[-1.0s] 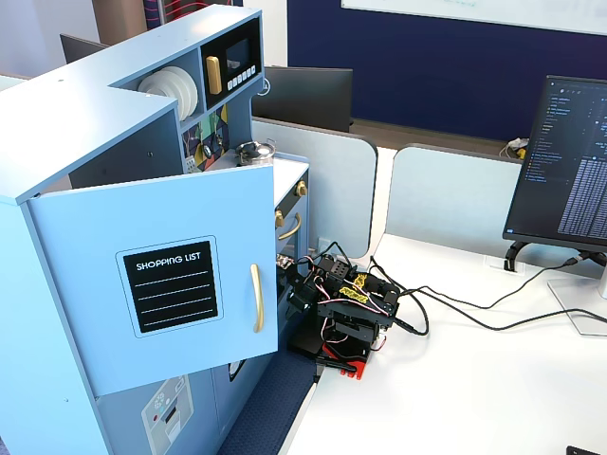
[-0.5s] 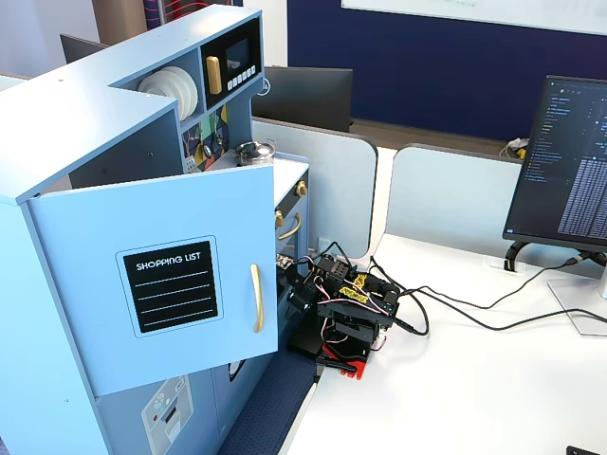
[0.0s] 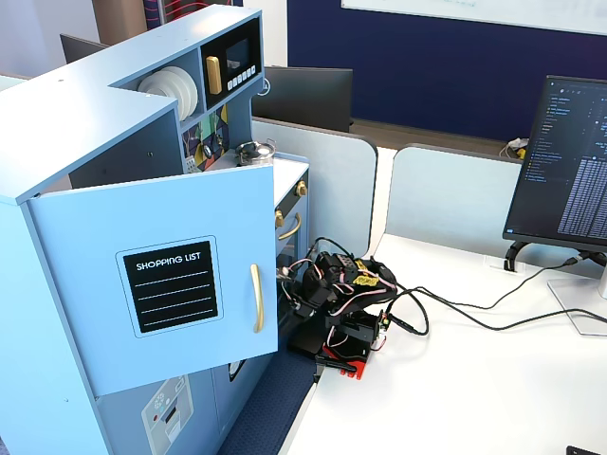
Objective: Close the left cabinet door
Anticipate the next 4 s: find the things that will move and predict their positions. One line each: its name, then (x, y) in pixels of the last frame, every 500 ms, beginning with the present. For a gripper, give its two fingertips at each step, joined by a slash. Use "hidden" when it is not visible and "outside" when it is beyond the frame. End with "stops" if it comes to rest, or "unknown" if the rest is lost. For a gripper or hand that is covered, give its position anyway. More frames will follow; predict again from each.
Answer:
light blue cabinet door with shopping list: (165, 275) (165, 275) (165, 275) (162, 269) (146, 255) (130, 248) (123, 246) stops
black robot gripper: (273, 334)/(278, 339) (329, 384)/(343, 388) (290, 391)/(305, 397) (248, 384)/(263, 390) (193, 330)/(199, 340) (186, 307)/(190, 317) (238, 312)/(239, 319) (282, 317)/(281, 323) (287, 314)/(286, 320)

